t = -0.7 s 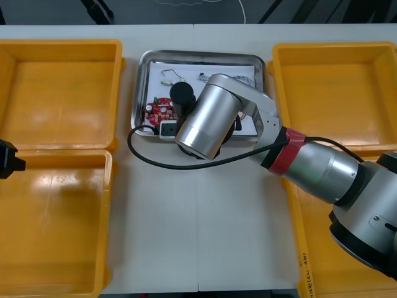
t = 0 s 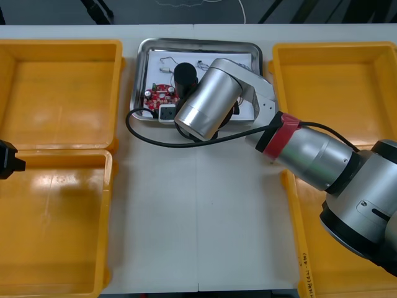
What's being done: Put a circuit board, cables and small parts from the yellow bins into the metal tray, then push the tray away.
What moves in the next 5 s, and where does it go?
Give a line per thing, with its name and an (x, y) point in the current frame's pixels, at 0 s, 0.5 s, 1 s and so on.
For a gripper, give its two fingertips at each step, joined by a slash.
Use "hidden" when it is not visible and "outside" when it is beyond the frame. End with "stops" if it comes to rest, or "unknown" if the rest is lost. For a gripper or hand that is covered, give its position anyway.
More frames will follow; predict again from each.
metal tray: (197, 81) (198, 76) stops
robot's right gripper: (200, 125)/(200, 121) (199, 120)/(199, 115) (200, 115)/(200, 110) (199, 122)/(200, 104) (201, 124)/(201, 106) (197, 123)/(198, 104) (192, 130)/(192, 110) (218, 129)/(222, 107) (260, 136)/(273, 118) (309, 153)/(326, 141) (344, 171)/(364, 163)

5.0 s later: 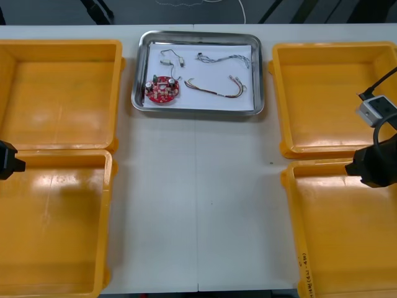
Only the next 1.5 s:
robot's right gripper: (344, 171)/(364, 163) (355, 184)/(379, 181) (350, 186)/(373, 185) (348, 187)/(371, 186)

